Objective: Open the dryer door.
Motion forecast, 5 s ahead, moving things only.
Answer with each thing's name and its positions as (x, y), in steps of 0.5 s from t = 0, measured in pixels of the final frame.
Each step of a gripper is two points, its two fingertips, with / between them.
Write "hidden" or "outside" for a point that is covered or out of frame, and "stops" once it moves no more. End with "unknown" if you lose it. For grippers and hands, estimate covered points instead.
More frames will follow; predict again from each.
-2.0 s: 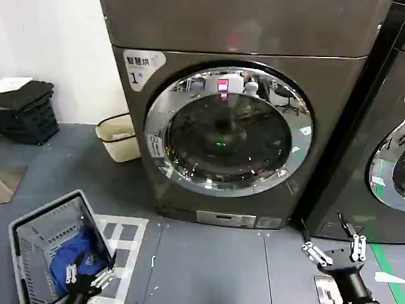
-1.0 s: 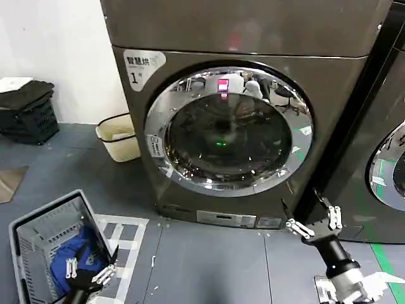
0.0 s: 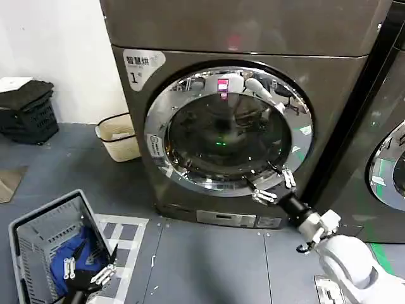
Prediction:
round chrome-rimmed dryer door: (228, 132) (228, 132) (229, 131) (229, 130) (231, 130) (231, 130) (230, 130) (229, 132) (227, 136) (226, 143) (227, 153)
left gripper: (85, 241)/(118, 243) (81, 242)/(114, 243) (78, 241)/(111, 243) (78, 240)/(111, 242) (78, 239)/(111, 241) (78, 239)/(111, 241) (79, 238)/(112, 241) (78, 237)/(111, 239) (76, 234)/(110, 236) (72, 217)/(104, 221) (71, 194)/(101, 200)
right gripper: (244, 176)/(268, 161) (224, 168)/(244, 150) (202, 162)/(219, 142) (187, 158)/(203, 139) (173, 158)/(189, 140) (162, 157)/(180, 139) (153, 156)/(171, 138) (148, 163)/(166, 143) (149, 176)/(163, 153) (155, 198)/(162, 166) (171, 230)/(175, 188)

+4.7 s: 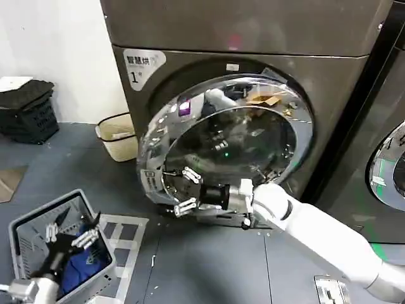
round chrome-rimmed dryer door: (226, 146) (227, 158) (234, 170) (243, 184) (253, 197) (262, 206) (291, 213) (332, 215) (350, 202) (368, 189) (378, 181)
left gripper: (70, 207)/(101, 212) (71, 184)/(101, 193) (95, 171)/(121, 183) (132, 163)/(155, 181) (172, 161)/(190, 184) (214, 166)/(227, 196) (248, 173)/(263, 206) (275, 177)/(290, 208) (297, 175)/(310, 207) (319, 173)/(330, 206) (331, 172)/(341, 205)
right gripper: (158, 209)/(162, 172) (180, 245)/(183, 198) (216, 267)/(222, 216) (263, 281)/(271, 228) (290, 289)/(301, 235) outside outside outside outside outside outside

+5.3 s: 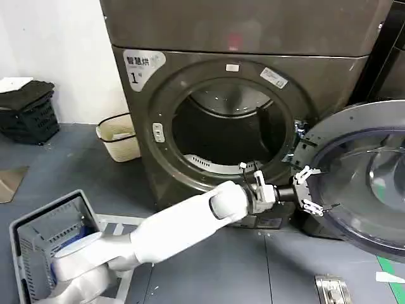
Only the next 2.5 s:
left gripper: (330, 172)/(340, 204) (296, 167)/(307, 196) (208, 181)/(224, 201) (121, 196)/(141, 205) (66, 222)/(89, 224) (48, 244)/(71, 243)

